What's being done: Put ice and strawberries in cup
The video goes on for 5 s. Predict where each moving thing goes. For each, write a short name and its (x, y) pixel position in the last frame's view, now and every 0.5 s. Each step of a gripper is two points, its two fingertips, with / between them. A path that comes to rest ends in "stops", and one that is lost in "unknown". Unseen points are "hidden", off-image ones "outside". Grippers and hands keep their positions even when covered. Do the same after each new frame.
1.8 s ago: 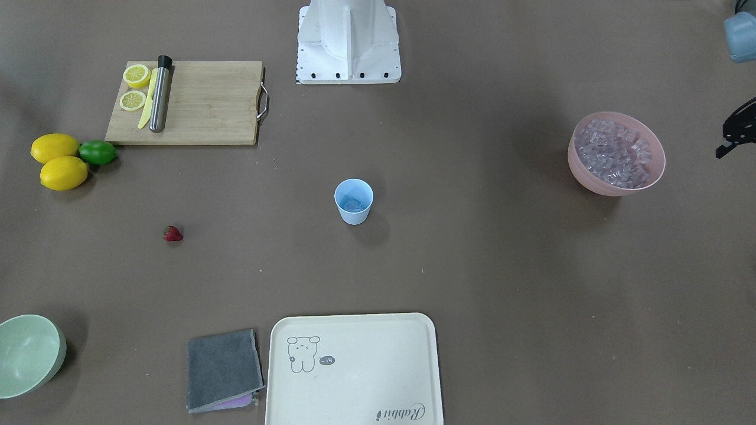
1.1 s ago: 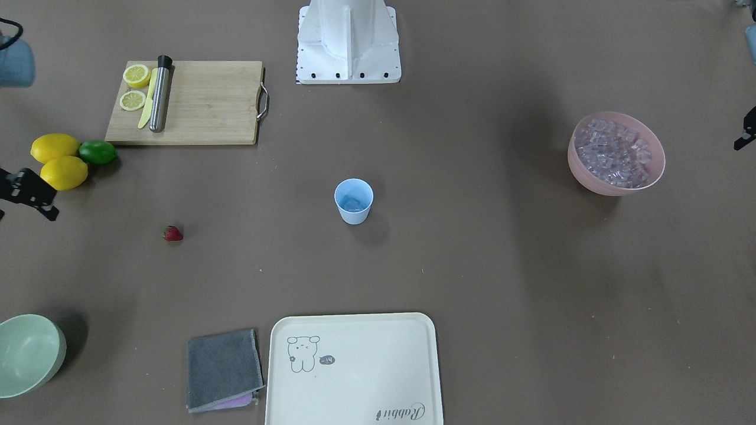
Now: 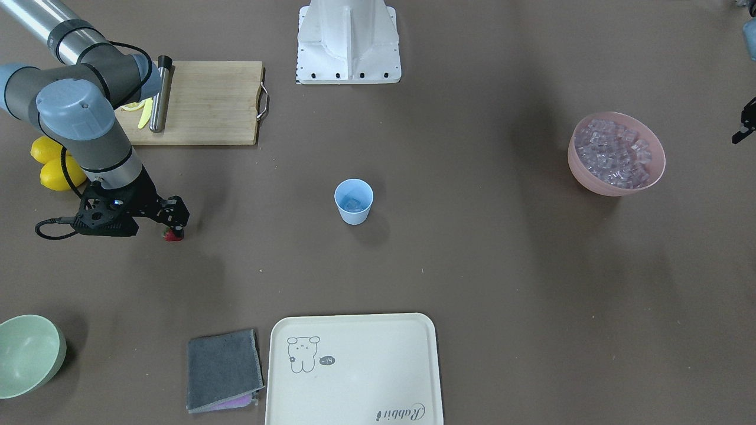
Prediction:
red strawberry: (172, 234) (172, 234) (172, 234) (194, 232) (220, 229) (249, 225) (316, 210) (352, 202) stops
robot's left gripper: outside/(736, 142) outside/(736, 141) outside/(736, 142) outside/(736, 142) outside/(738, 149) outside/(738, 159) outside/(733, 160) outside/(732, 161) outside/(731, 162) outside/(731, 163) outside/(731, 170)
robot's right gripper: (180, 235)/(140, 233) (184, 240)/(146, 239) (188, 238)/(156, 237) (182, 237)/(167, 236) (202, 241)/(186, 241) (264, 228)/(247, 226) (341, 206)/(324, 204) (366, 208)/(350, 206) (366, 207)/(343, 204) (375, 201)/(330, 195) (307, 206)/(261, 198)

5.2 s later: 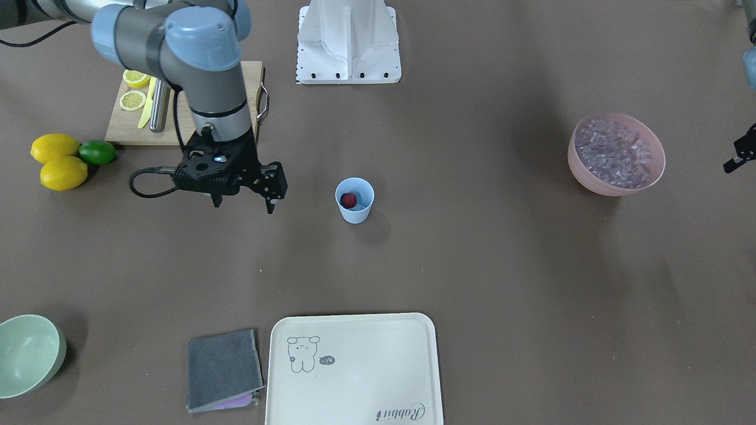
robot's left gripper: outside/(728, 171) outside/(754, 158) outside outside stops
robot's right gripper: (271, 212)/(223, 206) (161, 221)/(105, 221) (20, 205)/outside outside outside outside outside outside outside outside outside

